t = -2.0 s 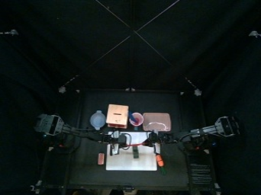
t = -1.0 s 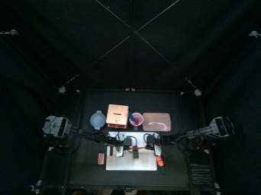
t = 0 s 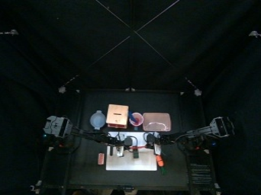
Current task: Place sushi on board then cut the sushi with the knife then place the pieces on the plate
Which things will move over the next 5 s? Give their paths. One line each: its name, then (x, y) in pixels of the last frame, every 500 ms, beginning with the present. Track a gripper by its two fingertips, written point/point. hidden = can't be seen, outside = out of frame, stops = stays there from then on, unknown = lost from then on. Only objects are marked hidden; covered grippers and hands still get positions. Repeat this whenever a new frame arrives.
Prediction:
dark green sushi piece: (135, 147) (135, 147) (135, 147) (135, 146) (135, 143) stops

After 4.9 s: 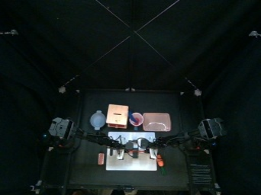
red knife: (137, 151) (137, 150) (137, 150) (137, 151) (137, 154) (137, 154) (137, 154) (137, 154) (136, 156) stops
left gripper: (129, 152)/(129, 151) (129, 151)/(129, 149) (129, 151)/(129, 149) (129, 152)/(129, 150) (129, 155)/(129, 153) (129, 155)/(129, 153) (129, 155)/(129, 153) (128, 155)/(128, 153) (128, 156)/(128, 155) stops
right gripper: (144, 153)/(144, 151) (144, 151)/(144, 149) (144, 151)/(144, 149) (144, 151)/(143, 149) (144, 154)/(144, 152) (144, 154)/(144, 152) (144, 155)/(144, 153) (144, 155)/(144, 153) (143, 157)/(143, 155) stops

